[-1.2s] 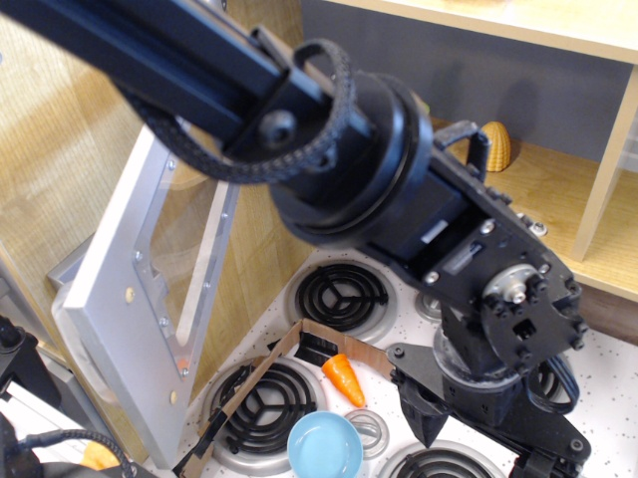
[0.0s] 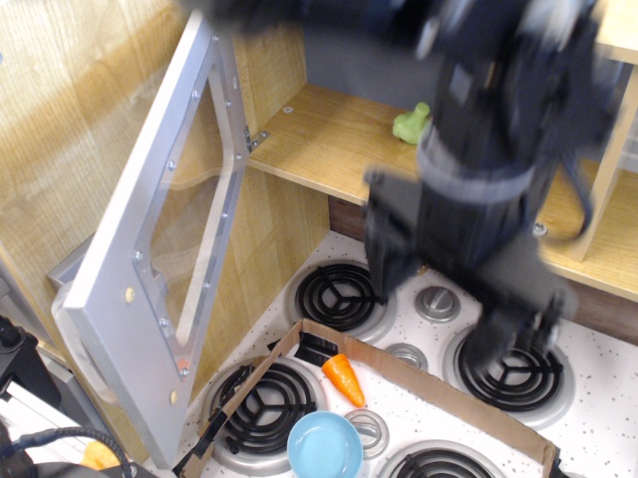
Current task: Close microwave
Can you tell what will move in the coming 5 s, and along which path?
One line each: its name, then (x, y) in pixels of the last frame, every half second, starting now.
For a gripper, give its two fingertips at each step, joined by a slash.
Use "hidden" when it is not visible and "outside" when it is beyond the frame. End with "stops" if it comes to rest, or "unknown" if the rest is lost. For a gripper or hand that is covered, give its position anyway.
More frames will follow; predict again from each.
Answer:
gray microwave door: (165, 227) (165, 227) (165, 227) (162, 227) (155, 226) (160, 227) (164, 227) (179, 226) (227, 216) (313, 193) (374, 171)
black robot gripper: (384, 297)/(473, 370) (303, 216)/(378, 298) (221, 170)/(277, 254) (144, 164)/(178, 243) (111, 121)/(138, 196) (85, 100)/(106, 173) (73, 98)/(90, 168) (80, 125)/(100, 192) (134, 166)/(164, 228) (245, 202)/(286, 262) (332, 209)/(378, 268)

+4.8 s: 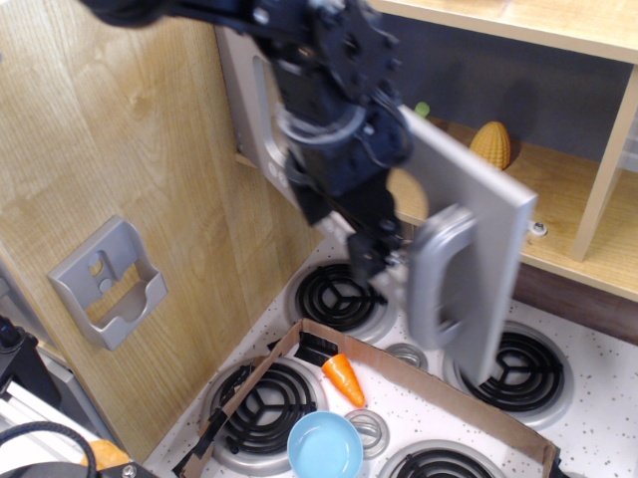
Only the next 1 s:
gray microwave door: (364, 179) (389, 158) (414, 138)
black robot gripper: (311, 223)/(359, 282) (363, 189)/(408, 247) (416, 155)/(457, 212)

